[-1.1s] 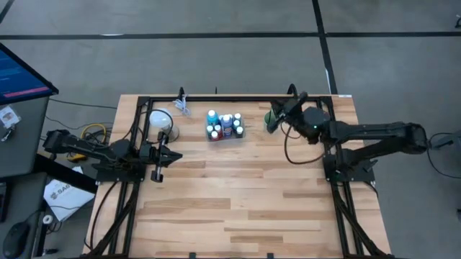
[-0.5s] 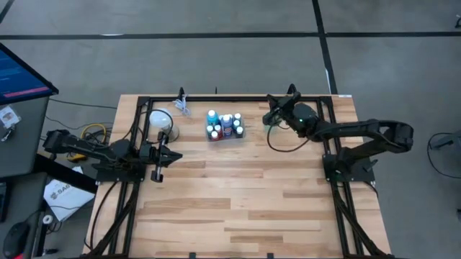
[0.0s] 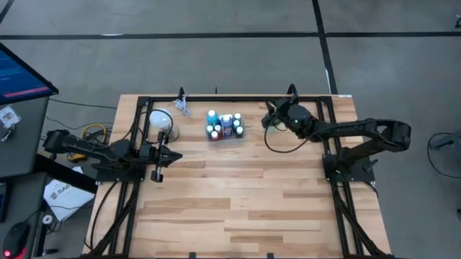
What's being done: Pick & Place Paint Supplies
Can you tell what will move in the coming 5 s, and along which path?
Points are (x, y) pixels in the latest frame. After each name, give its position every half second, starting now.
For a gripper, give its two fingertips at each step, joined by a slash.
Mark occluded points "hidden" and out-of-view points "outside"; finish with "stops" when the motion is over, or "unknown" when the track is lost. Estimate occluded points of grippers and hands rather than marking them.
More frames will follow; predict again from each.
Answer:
robot's right gripper: (265, 100)/(268, 98) (270, 105)/(275, 98) (307, 117)/(308, 113) (298, 132)/(298, 132) (293, 144)/(293, 144) (290, 160)/(290, 160) stops

